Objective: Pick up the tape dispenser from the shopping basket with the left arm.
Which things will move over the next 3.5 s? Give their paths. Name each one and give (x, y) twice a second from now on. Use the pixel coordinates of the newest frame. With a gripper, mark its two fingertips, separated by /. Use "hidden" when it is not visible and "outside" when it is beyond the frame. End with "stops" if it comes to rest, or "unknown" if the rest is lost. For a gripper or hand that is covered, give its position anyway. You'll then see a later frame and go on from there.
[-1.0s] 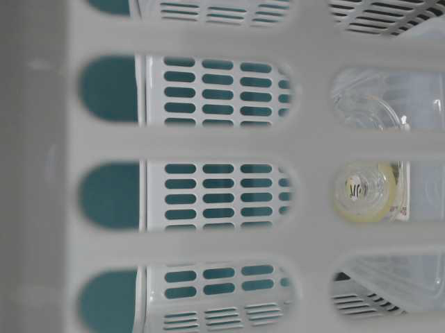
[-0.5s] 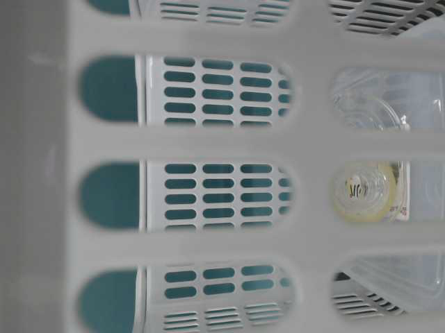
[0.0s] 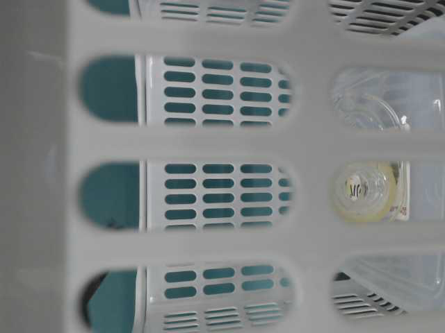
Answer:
clear tape dispenser with yellowish tape: (366, 164) (366, 164) (259, 162) (152, 160) (75, 160) (60, 160) stops
black robot gripper: (120, 236)/(111, 225) (251, 193)/(249, 178) (198, 191)/(195, 176) (144, 189)/(142, 175) (85, 190)/(82, 177) (67, 191)/(64, 178) stops

